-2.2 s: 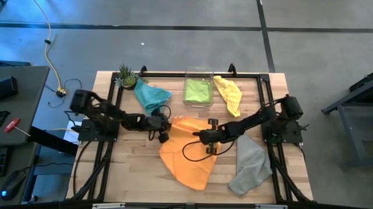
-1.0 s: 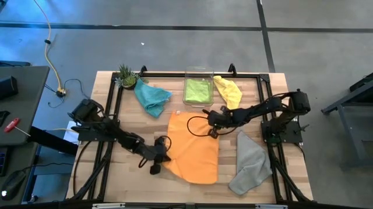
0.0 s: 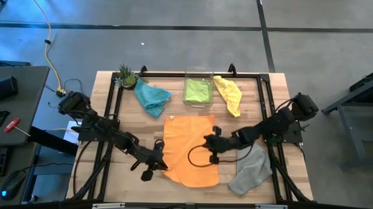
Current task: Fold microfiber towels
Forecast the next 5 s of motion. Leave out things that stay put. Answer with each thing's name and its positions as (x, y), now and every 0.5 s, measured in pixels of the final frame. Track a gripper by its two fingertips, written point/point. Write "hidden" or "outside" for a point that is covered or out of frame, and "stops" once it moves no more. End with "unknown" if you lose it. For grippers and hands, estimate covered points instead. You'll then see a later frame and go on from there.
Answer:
orange microfiber towel: (190, 151) (190, 151) (190, 151) (190, 151) (191, 149) (191, 145) stops
robot's left gripper: (168, 168)/(167, 170) (172, 166)/(171, 173) (171, 169)/(170, 174) (171, 172)/(171, 173) (176, 164)/(176, 164) (174, 154)/(174, 154) (172, 149)/(172, 149) (171, 152)/(171, 152) (171, 153)/(171, 153) (169, 155)/(169, 155) (168, 158)/(168, 158)
robot's right gripper: (202, 147)/(202, 147) (203, 157)/(203, 153) (205, 157)/(206, 153) (208, 157)/(209, 153) (211, 173)/(212, 163) (209, 182)/(210, 173) (212, 176)/(215, 168) (217, 172)/(219, 167) (217, 165)/(219, 161) (217, 162)/(218, 159) (220, 162)/(220, 162)

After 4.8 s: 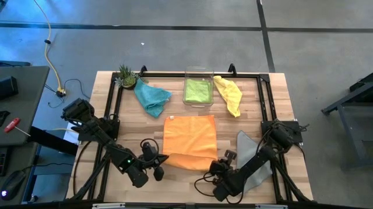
orange microfiber towel: (190, 143) (187, 144) (183, 146) (180, 147) (180, 145) stops
robot's left gripper: (169, 156)/(169, 156) (163, 165)/(163, 165) (156, 176)/(156, 176) (153, 151)/(153, 151) (151, 139)/(151, 139) (155, 134)/(155, 134) (149, 134)/(152, 137) (157, 137)/(158, 139) (163, 133)/(163, 133) (163, 134)/(163, 134) (161, 137)/(161, 137)
robot's right gripper: (219, 160)/(219, 160) (219, 165)/(219, 165) (214, 172)/(214, 172) (205, 138)/(205, 138) (204, 126)/(204, 126) (203, 126)/(203, 126) (203, 122)/(204, 121) (204, 128)/(205, 124) (201, 132)/(201, 131) (206, 127)/(206, 127) (205, 129)/(205, 129)

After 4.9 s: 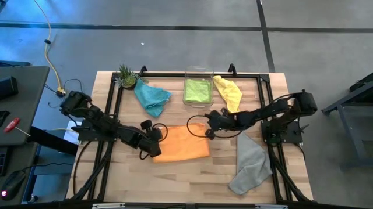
robot's right gripper: (207, 124)/(207, 124) (206, 150)/(206, 150) (206, 150)/(209, 147) (205, 152)/(208, 150) (207, 152)/(207, 152) (210, 153)/(211, 152) (207, 131)/(210, 126) (202, 127)/(205, 123) (203, 127)/(203, 126) (206, 125)/(206, 125) (207, 125)/(208, 123)

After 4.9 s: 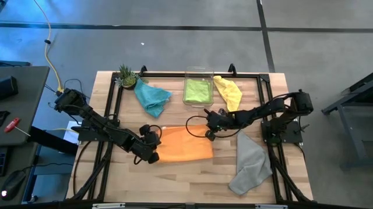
robot's left gripper: (161, 143)/(161, 143) (164, 136)/(164, 136) (162, 131)/(162, 131) (160, 136)/(160, 136) (159, 143)/(159, 143) (159, 147)/(159, 147) (160, 140)/(160, 140) (159, 144)/(159, 144) (161, 141)/(161, 141) (163, 149)/(163, 149) (164, 150)/(164, 150)
robot's right gripper: (207, 126)/(207, 125) (206, 132)/(208, 128) (203, 150)/(203, 150) (208, 145)/(208, 145) (211, 141)/(211, 141) (210, 138)/(210, 137) (198, 130)/(198, 129) (199, 122)/(199, 122) (194, 131)/(194, 130) (179, 154)/(179, 154) (178, 162)/(178, 162)

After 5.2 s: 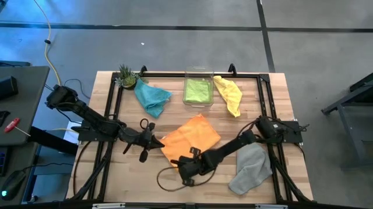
orange microfiber towel: (189, 141) (189, 142) (189, 142) (190, 143) (194, 157) (194, 157) (194, 157) (195, 155) (196, 153) stops
robot's left gripper: (164, 147)/(164, 147) (164, 148)/(164, 148) (165, 138)/(165, 138) (164, 136)/(164, 136) (164, 136)/(164, 136) (164, 137)/(164, 137) (164, 137)/(164, 137) (164, 136)/(164, 136) (164, 138)/(164, 138) (174, 137)/(174, 138) (183, 126)/(185, 131)
robot's right gripper: (186, 169)/(186, 169) (191, 172)/(191, 172) (173, 162)/(173, 162) (179, 165)/(179, 165) (201, 182)/(201, 182) (204, 162)/(204, 162) (208, 139)/(208, 139) (206, 127)/(206, 127) (202, 126)/(202, 126) (202, 135)/(202, 135) (202, 135)/(202, 135)

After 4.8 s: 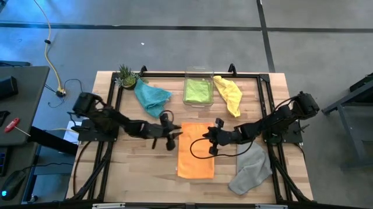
robot's left gripper: (182, 128)/(183, 132) (182, 123)/(184, 126) (184, 122)/(184, 122) (184, 120)/(184, 120) (184, 127)/(184, 132) (175, 157)/(175, 158) (173, 169)/(171, 173) (176, 176)/(173, 185) (180, 179)/(176, 189) (181, 167)/(179, 176) (178, 169)/(176, 172)
robot's right gripper: (202, 135)/(202, 135) (203, 135)/(203, 135) (203, 135)/(203, 135) (203, 135)/(203, 135) (203, 138)/(203, 138) (204, 147)/(204, 146) (208, 157)/(209, 150) (212, 164)/(213, 155) stops

